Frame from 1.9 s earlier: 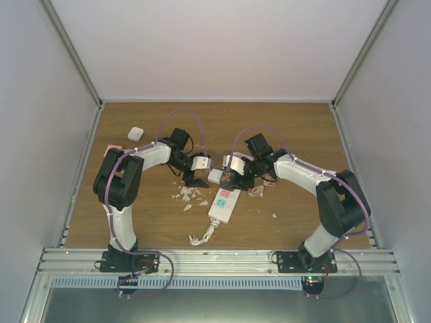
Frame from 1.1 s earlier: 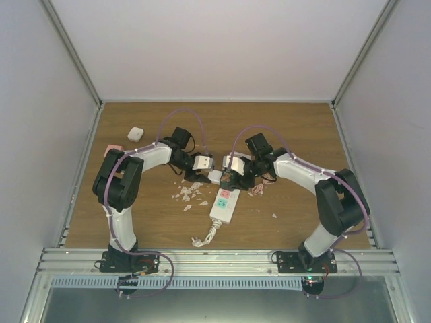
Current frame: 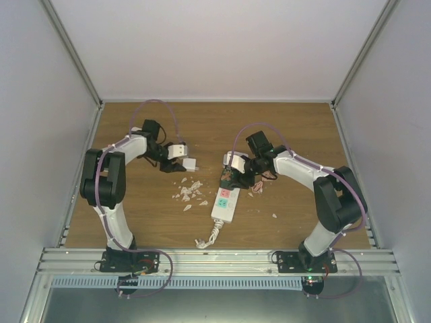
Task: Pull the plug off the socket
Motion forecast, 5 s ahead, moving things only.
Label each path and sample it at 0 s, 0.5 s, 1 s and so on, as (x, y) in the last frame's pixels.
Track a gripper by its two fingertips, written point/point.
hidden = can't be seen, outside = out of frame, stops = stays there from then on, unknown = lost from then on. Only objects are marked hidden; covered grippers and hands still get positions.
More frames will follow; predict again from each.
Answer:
white plug adapter: (189, 164) (163, 141) (158, 136) (158, 136) hidden hidden hidden (158, 136) stops
robot's left gripper: (185, 159)/(185, 170) (154, 137)/(160, 145) (151, 134)/(158, 140) (149, 136)/(161, 146) (172, 127)/(179, 143) (201, 137)/(202, 155) (214, 146)/(213, 162) (224, 146)/(221, 162) (230, 156)/(228, 168) stops
robot's right gripper: (230, 186)/(231, 172) (230, 186)/(231, 172) (230, 187)/(231, 171) (227, 183)/(229, 164) (245, 168)/(250, 149) (250, 174)/(254, 160) (245, 167)/(247, 161) (238, 166)/(239, 160) (237, 166)/(238, 160) (239, 166)/(240, 160) (242, 166)/(242, 160)

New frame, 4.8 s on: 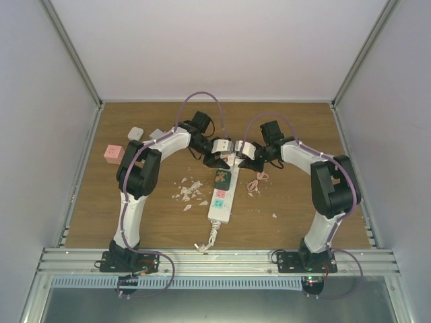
white charger with pink cable: (240, 162) (252, 167) (253, 158) (245, 147) (234, 150) (229, 154) (227, 155) (214, 145) (196, 136) (183, 138) (181, 140)
robot's left gripper: (231, 156)/(228, 167) (230, 155)/(228, 167) (225, 148)/(224, 166) (215, 129)/(215, 154) (227, 141)/(220, 166) (229, 152)/(223, 166) (227, 154)/(223, 164) (218, 144)/(215, 155) (187, 122)/(189, 133) (180, 134)/(184, 141) (177, 136)/(183, 144)
robot's right gripper: (241, 166)/(242, 160) (252, 170)/(254, 164) (254, 161)/(255, 156) (246, 149)/(247, 143) (235, 152)/(235, 148) (226, 160)/(225, 157) (226, 160)/(226, 157) (232, 156)/(231, 147) (251, 146)/(253, 136) (251, 149)/(256, 137) (247, 153)/(253, 140)

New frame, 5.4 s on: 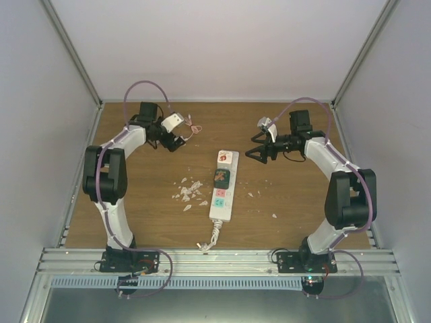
white power strip: (224, 186) (224, 186) (224, 186) (224, 186) (224, 186) (225, 185) (224, 186) (217, 194) (215, 197) stops
dark green cube adapter: (222, 178) (222, 178) (222, 178) (222, 178) (222, 178) (224, 178) (223, 180) (214, 187) stops
white cube adapter with orange print: (225, 159) (225, 159) (225, 159) (225, 159) (226, 159) (232, 160) (240, 166) (236, 180) (235, 183) stops
robot's left gripper: (172, 128)/(185, 143) (185, 117)/(203, 135) (209, 156)/(227, 171) (211, 173)/(231, 186) (215, 172)/(230, 181) (217, 171)/(230, 182) (219, 172)/(224, 186) (212, 178)/(210, 194) (207, 182)/(207, 204) (210, 179)/(212, 196) (211, 182)/(213, 195)
robot's right gripper: (246, 154)/(252, 140) (248, 152)/(254, 136) (248, 151)/(256, 135) (248, 152)/(256, 135) (248, 152)/(257, 135) (249, 153)/(257, 135) (250, 157)/(257, 137) (244, 174)/(247, 152) (234, 189)/(235, 167) (232, 194)/(230, 174) (231, 192)/(230, 178)

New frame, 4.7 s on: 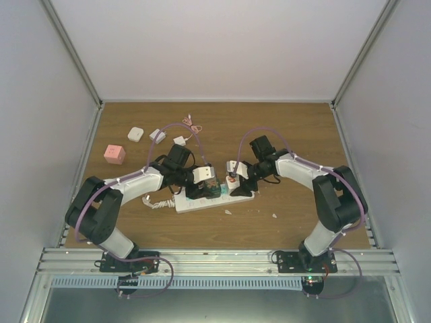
dark green cube adapter: (212, 188) (212, 188) (212, 175) (171, 156) (140, 157) (134, 158) stops
robot's left gripper: (211, 182)/(213, 195) (211, 181)/(213, 194) (213, 169)/(214, 183) (167, 146)/(171, 159) (144, 149)/(146, 163) (135, 151)/(136, 165) (146, 136)/(149, 158) (190, 121)/(199, 142) (225, 164)/(228, 185) (234, 175)/(236, 193) (235, 179)/(237, 192)
robot's right gripper: (231, 195)/(230, 177) (231, 193)/(230, 178) (231, 193)/(230, 178) (231, 194)/(231, 175) (229, 186)/(230, 163) (234, 147)/(243, 120) (241, 123)/(254, 98) (247, 109)/(264, 86) (256, 101)/(273, 84) (256, 116)/(274, 95) (256, 165)/(267, 142)

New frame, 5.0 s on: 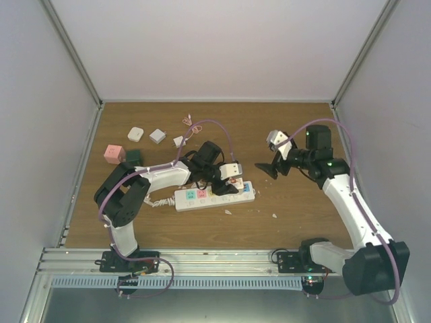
white cube adapter with orange print: (235, 185) (236, 188) (236, 188) (234, 187) (233, 181) (226, 174) (207, 165) (185, 161) (165, 162) (157, 160) (156, 160)
robot's left gripper: (235, 179)/(237, 192) (237, 183)/(238, 196) (237, 183)/(238, 196) (236, 184)/(237, 197) (235, 177)/(236, 190) (227, 168)/(228, 181) (207, 156)/(211, 168) (186, 153)/(191, 165) (163, 154)/(165, 168) (157, 155)/(155, 168) (160, 152)/(156, 169)
robot's right gripper: (256, 165)/(267, 141) (257, 193)/(258, 173) (251, 201)/(249, 186) (247, 201)/(246, 189) (246, 201)/(245, 189) (247, 197)/(246, 185) (242, 180)/(243, 166) (241, 180)/(242, 166) stops

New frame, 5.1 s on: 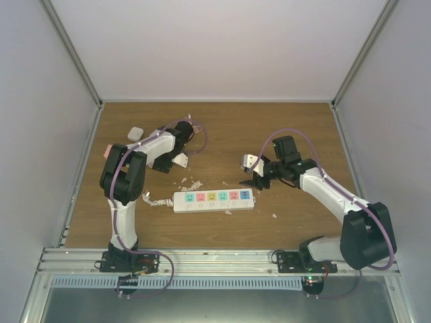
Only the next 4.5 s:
white power strip: (213, 201) (213, 201) (213, 201) (214, 200) (229, 197) (261, 185) (281, 176) stops
robot's left gripper: (162, 148)/(157, 169) (165, 130)/(168, 154) (165, 125)/(176, 148) (165, 129)/(177, 151) (166, 128)/(177, 151) (168, 129)/(179, 151) (168, 132)/(179, 155) (172, 131)/(184, 153) (169, 115)/(186, 133) (142, 125)/(161, 135)
robot's right gripper: (240, 183)/(242, 167) (230, 197)/(229, 172) (213, 209)/(209, 186) (208, 210)/(205, 191) (223, 205)/(224, 187) (250, 185)/(260, 171) (272, 168)/(289, 164) (273, 159)/(295, 158) (275, 130)/(297, 125) (287, 129)/(309, 122)

